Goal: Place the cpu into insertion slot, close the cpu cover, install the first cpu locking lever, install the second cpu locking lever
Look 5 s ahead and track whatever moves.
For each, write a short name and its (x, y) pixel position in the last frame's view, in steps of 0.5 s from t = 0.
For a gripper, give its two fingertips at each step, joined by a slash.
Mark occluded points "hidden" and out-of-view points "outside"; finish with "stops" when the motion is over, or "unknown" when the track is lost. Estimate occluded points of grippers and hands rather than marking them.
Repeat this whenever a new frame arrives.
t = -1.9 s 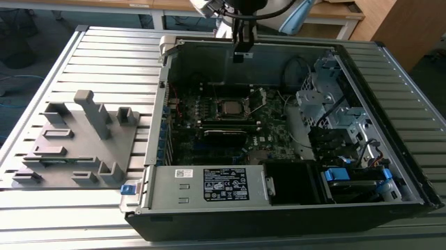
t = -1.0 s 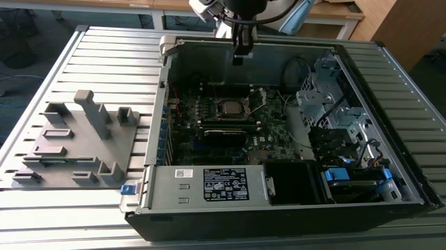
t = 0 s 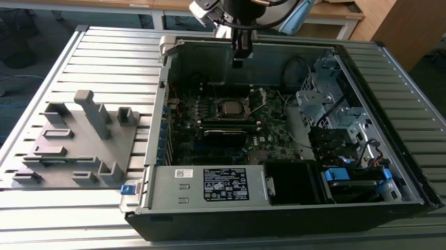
gripper: (237, 69)/(237, 68) (236, 70)/(236, 70) (236, 71)/(236, 71) (236, 72)/(236, 72) (236, 74)/(236, 74) (236, 75)/(236, 75) (236, 76)/(236, 76) (236, 78)/(236, 78) (235, 79)/(235, 79) stops

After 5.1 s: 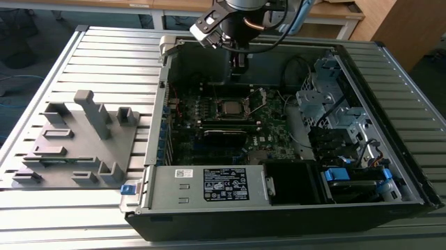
gripper: (235, 81)/(235, 81) (235, 83)/(235, 83) (235, 84)/(235, 84) (235, 85)/(235, 85) (234, 86)/(234, 86) (234, 87)/(234, 87) (235, 87)/(235, 87) (237, 87)/(237, 87) (239, 87)/(239, 87) (241, 87)/(241, 87) (243, 87)/(243, 87)

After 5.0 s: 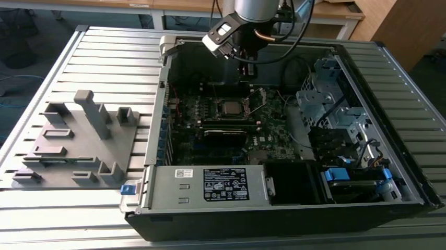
gripper: (243, 87)/(243, 87) (243, 87)/(243, 87) (244, 87)/(244, 87) (248, 87)/(248, 87) (252, 87)/(252, 87) (257, 87)/(257, 87) (260, 87)/(260, 87) (264, 87)/(264, 87) (268, 86)/(268, 86) (273, 86)/(273, 86) (276, 86)/(276, 86)

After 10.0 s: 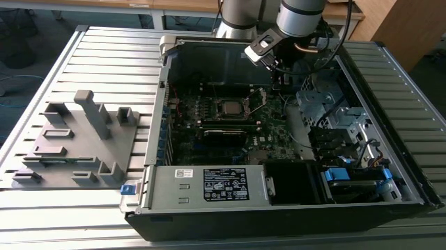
metal CPU socket cover: (255, 101) (255, 101) (255, 101) (255, 101) (255, 101) (254, 101) (253, 100) (252, 100) (251, 99) (247, 99) (239, 103)
gripper: (274, 93)/(274, 93) (274, 93)/(274, 93) (274, 94)/(274, 94) (274, 94)/(274, 94) (273, 94)/(273, 94) (273, 94)/(273, 94) (271, 94)/(271, 94) (268, 94)/(268, 94) (263, 94)/(263, 94) (258, 94)/(258, 94) (253, 94)/(253, 94)

